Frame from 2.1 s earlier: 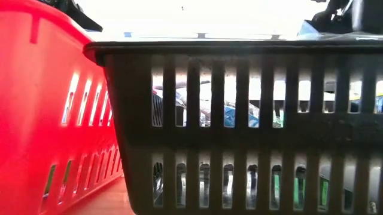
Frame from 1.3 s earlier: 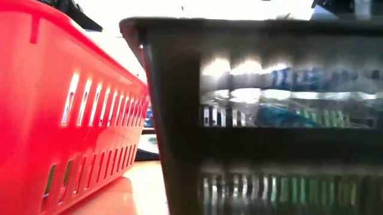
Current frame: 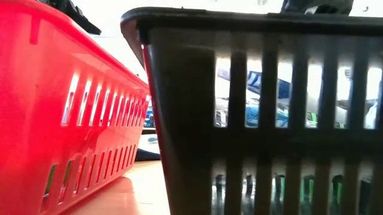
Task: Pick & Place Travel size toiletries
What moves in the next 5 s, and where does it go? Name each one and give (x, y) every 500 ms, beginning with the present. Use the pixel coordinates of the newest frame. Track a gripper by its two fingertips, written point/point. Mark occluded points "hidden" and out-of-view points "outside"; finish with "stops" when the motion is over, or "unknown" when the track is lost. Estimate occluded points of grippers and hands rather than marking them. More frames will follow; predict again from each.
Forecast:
left gripper: (101, 32)/(99, 35) (101, 32)/(99, 35) (101, 32)/(99, 35) (101, 32)/(99, 35) (100, 34)/(98, 37) (99, 37)/(97, 40) (100, 37)/(98, 40) (110, 37)/(108, 40) (114, 37)/(112, 41) (114, 39)/(112, 42) (115, 41)/(113, 44)
right gripper: (296, 51)/(335, 51) (305, 27)/(332, 27) outside outside outside outside outside outside outside outside outside

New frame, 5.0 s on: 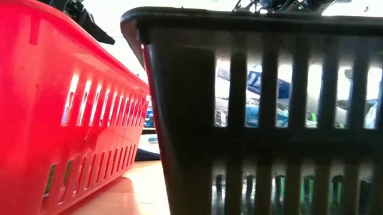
left gripper: (115, 41)/(113, 44) (115, 41)/(113, 44) (115, 41)/(113, 44) (115, 41)/(113, 45) (114, 39)/(113, 43) (114, 38)/(113, 42) (114, 39)/(112, 43) (109, 39)/(106, 43) (90, 39)/(82, 40) (74, 48)/(60, 48) (72, 87)/(51, 84)

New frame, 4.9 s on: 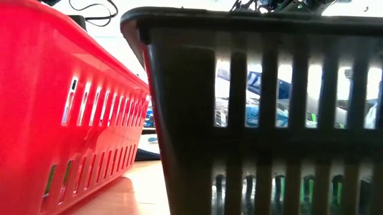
left gripper: (72, 87)/(51, 84) (72, 87)/(51, 84) (72, 87)/(51, 84) (63, 78)/(42, 73) (62, 76)/(40, 71) (65, 79)/(41, 75) (68, 82)/(42, 79) (69, 88)/(43, 85) (74, 106)/(50, 103) (84, 110)/(60, 110) (82, 110)/(63, 110)

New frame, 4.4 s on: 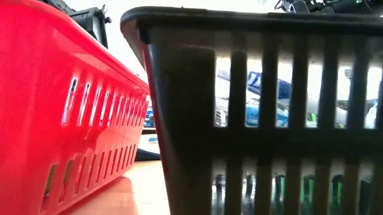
red plastic basket: (63, 109) (63, 109) (63, 109) (63, 109) (63, 109) (63, 109) (63, 109) (63, 109) (64, 109) (68, 110) (71, 111)
small green bottle: hidden hidden hidden hidden hidden (105, 33) (99, 15) (83, 4) (71, 6) hidden hidden
left gripper: (84, 110)/(60, 110) (83, 110)/(63, 110) (81, 110)/(66, 110) (83, 103)/(69, 102) (86, 91)/(73, 89) (100, 63)/(87, 50) (108, 38)/(96, 11) (108, 37)/(81, 3) (109, 44)/(66, 11) (109, 48)/(65, 25) (107, 51)/(75, 39)

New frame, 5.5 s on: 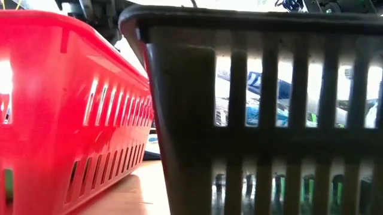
left gripper: (99, 87)/(81, 75) (90, 93)/(69, 84) (91, 95)/(70, 87) (92, 97)/(71, 91) (87, 97)/(67, 92) (75, 93)/(57, 90) (75, 93)/(57, 90) (75, 93)/(57, 90) (75, 93)/(57, 90) outside outside

